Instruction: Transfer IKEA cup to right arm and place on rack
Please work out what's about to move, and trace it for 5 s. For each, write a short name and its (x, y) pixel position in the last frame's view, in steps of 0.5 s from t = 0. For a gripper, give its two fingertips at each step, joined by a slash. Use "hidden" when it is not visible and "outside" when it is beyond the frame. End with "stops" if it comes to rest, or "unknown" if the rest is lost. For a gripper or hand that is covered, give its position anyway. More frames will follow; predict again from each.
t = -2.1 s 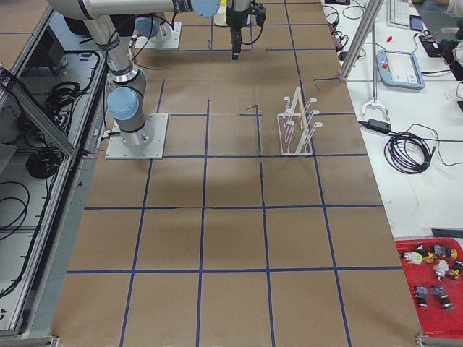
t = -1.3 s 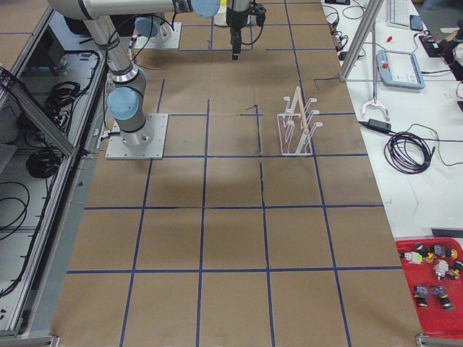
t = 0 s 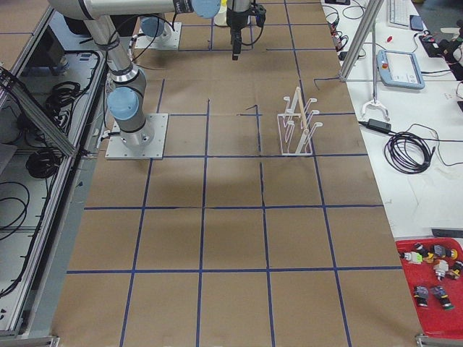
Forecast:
robot's left gripper: outside outside outside (245, 0)/(244, 8) (246, 5)/(245, 13) (245, 9)/(245, 17) (245, 12)/(244, 18) (245, 15)/(245, 16) (248, 6)/(248, 6) outside outside
robot's right gripper: (234, 45)/(235, 60) (234, 45)/(235, 60) (233, 46)/(235, 60) (233, 46)/(234, 60) (233, 46)/(234, 60) (233, 46)/(234, 60) (233, 46)/(234, 60) (234, 46)/(235, 60) (246, 46)/(245, 62) (258, 31)/(253, 51) (259, 17)/(252, 38)

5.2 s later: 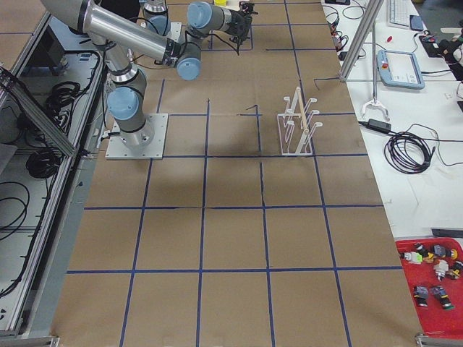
light blue cup: hidden hidden hidden (270, 16) (268, 24) (267, 28) (267, 31) (267, 31) (267, 32) (271, 31) (279, 31)
robot's left gripper: outside outside outside (264, 18)/(263, 18) (261, 24)/(260, 24) (260, 27)/(260, 27) (259, 28)/(259, 28) (259, 28)/(259, 28) (260, 28)/(259, 28) (264, 27)/(258, 27) (269, 20)/(255, 19)
robot's right gripper: (258, 15)/(250, 37) (259, 15)/(249, 35) (268, 26)/(258, 44) (271, 27)/(259, 43) (271, 28)/(259, 44) (274, 26)/(263, 42) (277, 26)/(265, 42) (276, 27)/(265, 41) (275, 28)/(267, 39) (276, 27)/(268, 39) (284, 23)/(276, 36)

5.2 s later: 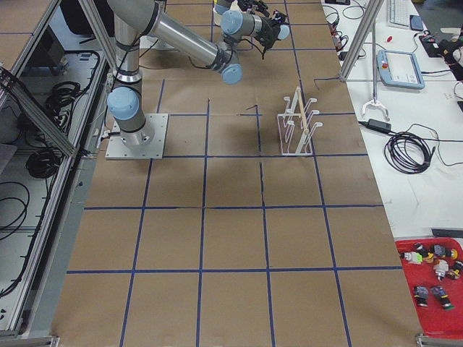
light blue cup: (281, 30) (293, 36) (305, 46) (315, 68) (323, 87) (316, 94) (313, 103) (311, 107) stops
robot's left gripper: (270, 17)/(256, 16) (277, 7)/(267, 6) (288, 6)/(284, 6) (288, 12)/(289, 16) (273, 7)/(275, 14) outside outside outside outside outside (227, 1)/(226, 8)
robot's right gripper: (288, 25)/(281, 38) (303, 32)/(299, 48) (319, 48)/(321, 61) (331, 69)/(334, 81) (329, 81)/(333, 93) (322, 87)/(325, 100) (320, 85)/(324, 102) (321, 81)/(325, 97) (321, 57)/(327, 73) (307, 34)/(306, 55) (287, 13)/(280, 36)

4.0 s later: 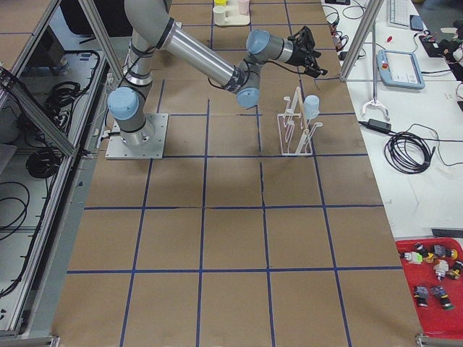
robot's left gripper: outside outside (227, 0)/(226, 8) (224, 8)/(224, 16) (222, 11)/(221, 18) (221, 15)/(221, 16) (224, 6)/(224, 7) outside outside outside outside
robot's right gripper: (322, 58)/(327, 74) (308, 34)/(307, 56) (287, 14)/(281, 36) (283, 10)/(274, 30) (284, 12)/(274, 32) (284, 15)/(274, 34) (284, 18)/(274, 37) stops

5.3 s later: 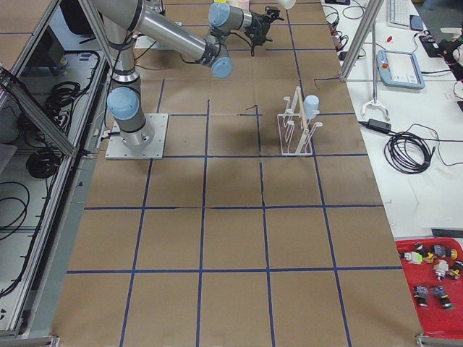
cream white cup: (287, 1) (283, 12) (280, 18) (279, 22) (278, 24) (279, 24) (279, 25) (280, 25) (280, 25) (280, 25) (288, 29)
robot's left gripper: (279, 1)/(279, 1) (275, 16)/(275, 16) (271, 22)/(270, 22) (271, 22)/(270, 22) (271, 22)/(270, 22) (271, 22)/(271, 22) (271, 22)/(271, 22) (271, 21)/(271, 22) (272, 20)/(270, 20) (276, 16)/(264, 17) (277, 5)/(265, 6)
robot's right gripper: (284, 21)/(273, 40) (283, 21)/(271, 39) (282, 20)/(271, 37) (284, 19)/(273, 36) (286, 18)/(275, 34) (287, 20)/(276, 36) (288, 19)/(277, 35) (288, 20)/(278, 34) (288, 20)/(280, 32) (288, 20)/(280, 31) (293, 20)/(285, 33)

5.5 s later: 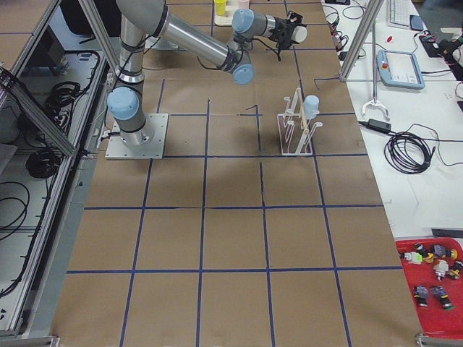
cream white cup: (297, 34) (309, 58) (321, 82) (333, 105) (330, 111) (328, 116) (326, 120) (326, 120) (324, 123) (319, 127) (315, 130)
robot's left gripper: outside/(275, 0) (287, 0)/(285, 2) (273, 1)/(275, 6) outside outside outside stops
robot's right gripper: (308, 29)/(302, 44) (321, 45)/(321, 61) (334, 79)/(338, 92) (339, 99)/(343, 112) (336, 110)/(341, 123) (333, 113)/(337, 125) (332, 113)/(336, 126) (331, 114)/(335, 127) (330, 112)/(335, 128) (330, 111)/(335, 129) (332, 104)/(338, 122)

